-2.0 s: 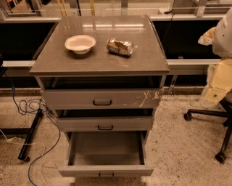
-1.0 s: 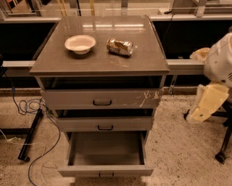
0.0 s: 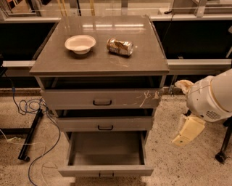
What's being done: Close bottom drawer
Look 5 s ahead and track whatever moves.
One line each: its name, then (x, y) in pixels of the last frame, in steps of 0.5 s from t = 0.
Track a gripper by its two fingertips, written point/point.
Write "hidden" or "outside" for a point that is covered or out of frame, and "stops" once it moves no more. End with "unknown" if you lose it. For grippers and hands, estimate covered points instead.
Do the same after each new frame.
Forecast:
white gripper with yellow fingers: (175, 84)/(174, 143) (169, 101)/(163, 156) (161, 113)/(154, 167) (158, 121)/(149, 172) (156, 122)/(146, 172) (148, 136)/(142, 163) (140, 149)/(139, 155) (140, 151)/(139, 154) (137, 154)/(136, 156) (133, 158)/(132, 160) (129, 162)/(128, 164)

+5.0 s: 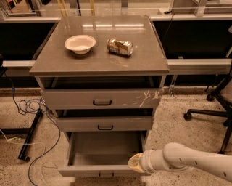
gray drawer with black handle: (106, 154) (106, 154) (106, 154) (106, 154) (106, 154) (106, 154) (106, 154) (106, 154) (106, 153) (106, 151) (106, 146)
white gripper with yellow fingers: (129, 162)/(128, 164) (127, 165)/(127, 166) (127, 166)/(127, 168) (126, 168)/(125, 169) (124, 170)/(123, 172) (122, 173)/(122, 174) (123, 174)/(122, 176) (122, 174)/(122, 176) (122, 171)/(121, 181) (122, 165)/(121, 184) (122, 156)/(121, 180)

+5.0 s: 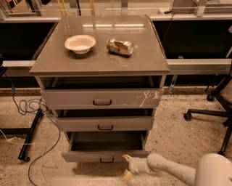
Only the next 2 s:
gray drawer with black handle: (106, 146) (106, 142) (106, 140) stops
white gripper with yellow fingers: (122, 156)/(121, 180) (117, 149)/(117, 157) (116, 145)/(116, 149) (117, 141)/(116, 156) (119, 137)/(116, 160)

